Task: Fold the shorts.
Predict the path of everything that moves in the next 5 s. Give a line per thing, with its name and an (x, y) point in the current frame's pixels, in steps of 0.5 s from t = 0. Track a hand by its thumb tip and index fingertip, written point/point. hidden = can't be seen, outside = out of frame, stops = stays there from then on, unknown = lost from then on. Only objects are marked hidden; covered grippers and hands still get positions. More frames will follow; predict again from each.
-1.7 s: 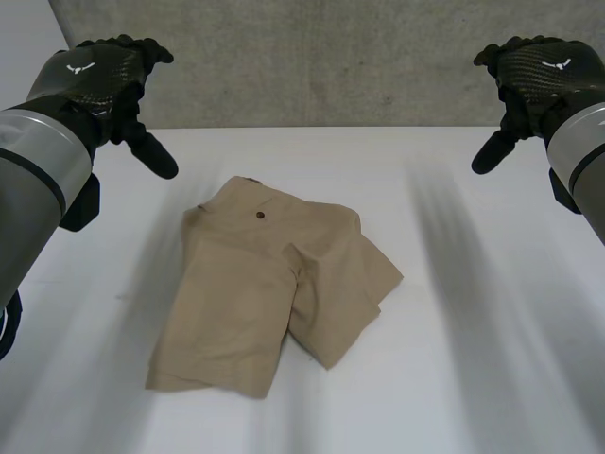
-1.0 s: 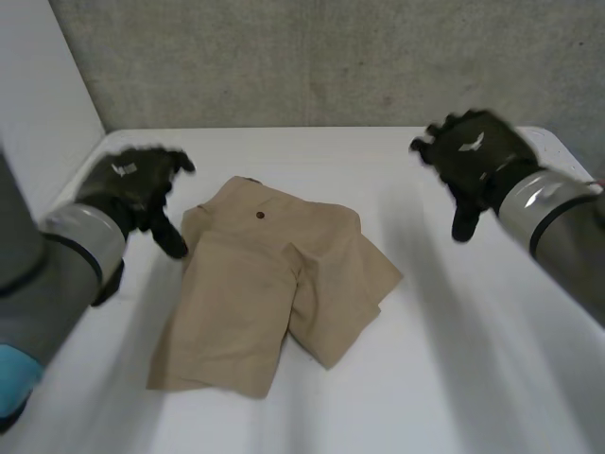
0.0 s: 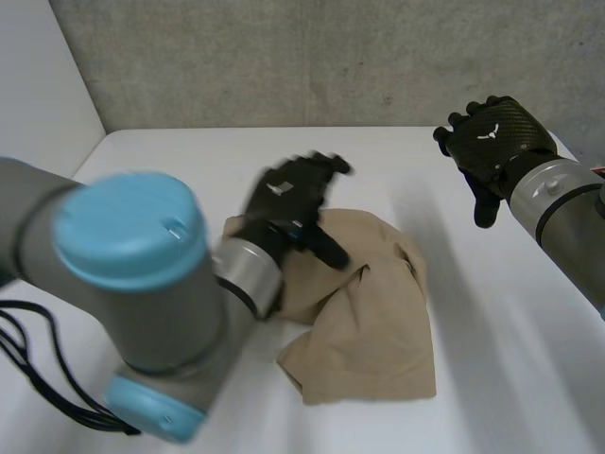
khaki shorts: (342, 297) (333, 295) (324, 293) (207, 263) (245, 273) (266, 288) (266, 288) (266, 288) (277, 271) (301, 262) (315, 265)
left robot hand: (342, 261)/(348, 169) (266, 257)/(270, 195) (190, 253)/(191, 221) (228, 198)/(235, 151) (307, 235)/(328, 155) (250, 255)/(270, 167) (200, 293)/(216, 220) (156, 322)/(169, 262) (148, 312)/(160, 249) (160, 314)/(177, 256) (180, 315)/(199, 267)
right robot hand: (484, 222)/(439, 134) (478, 233)/(432, 147) (472, 244)/(426, 160) (481, 234)/(438, 149) (482, 226)/(444, 140) (442, 241)/(408, 165) (381, 266)/(350, 208) (329, 287)/(303, 247) (344, 248)/(322, 217) (383, 236)/(361, 204) (405, 253)/(383, 218)

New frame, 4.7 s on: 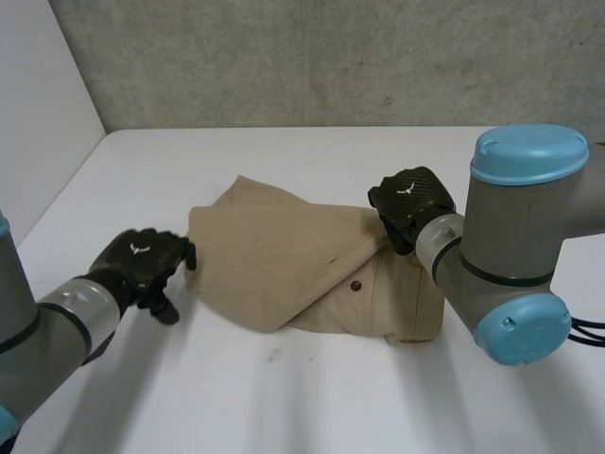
khaki shorts: (314, 265) (315, 266) (317, 267) (318, 268) (323, 263) (320, 219) (299, 164) (305, 144) (309, 204) (310, 238) (307, 258)
left robot hand: (172, 319)/(192, 265) (185, 312)/(204, 268) (199, 306)/(216, 272) (214, 317)/(226, 285) (201, 274)/(216, 243) (169, 170)/(173, 152) (150, 63)/(155, 49) (152, 97)/(157, 80) (164, 241)/(172, 218) (167, 300)/(176, 277) (178, 276)/(191, 242)
right robot hand: (403, 250)/(381, 216) (407, 255)/(385, 220) (411, 260)/(388, 224) (411, 265)/(389, 229) (420, 252)/(399, 219) (458, 195)/(433, 164) (430, 113)/(409, 76) (407, 138)/(387, 101) (404, 253)/(393, 227) (409, 314)/(401, 285) (431, 335)/(411, 296)

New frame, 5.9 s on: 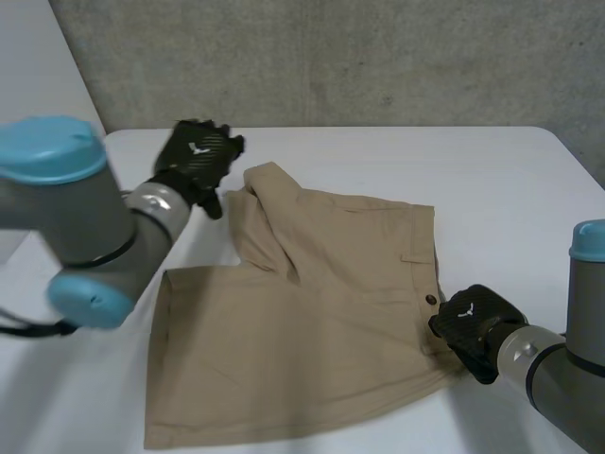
khaki shorts: (299, 313) (299, 313) (297, 310) (297, 310) (296, 310) (295, 309) (294, 307) (294, 307) (299, 296) (297, 294) (297, 291)
left robot hand: (216, 214)/(239, 144) (233, 240)/(256, 207) (197, 246)/(218, 207) (214, 244)/(238, 207) (219, 239)/(239, 208) (196, 239)/(213, 211) (180, 280)/(205, 233) (190, 363)/(219, 286) (185, 444)/(213, 359) (188, 448)/(217, 388) (193, 436)/(220, 373)
right robot hand: (486, 378)/(436, 329) (483, 376)/(436, 329) (482, 379)/(434, 330) (482, 380)/(434, 331) (481, 382)/(434, 332) (480, 383)/(434, 333) (468, 382)/(428, 339) (441, 379)/(415, 351) (420, 332)/(405, 309) (406, 310)/(395, 290) (407, 313)/(396, 293)

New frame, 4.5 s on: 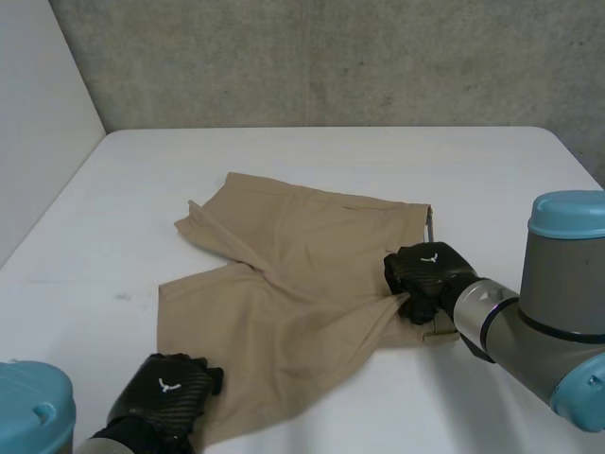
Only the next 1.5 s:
khaki shorts: (297, 294) (297, 291) (301, 256) (316, 222)
left robot hand: (188, 448)/(217, 388) (193, 436)/(220, 373) (177, 255)/(194, 202) (219, 175)/(231, 142)
right robot hand: (406, 310)/(395, 290) (407, 313)/(396, 293) (420, 264)/(407, 239) (408, 210)/(393, 180)

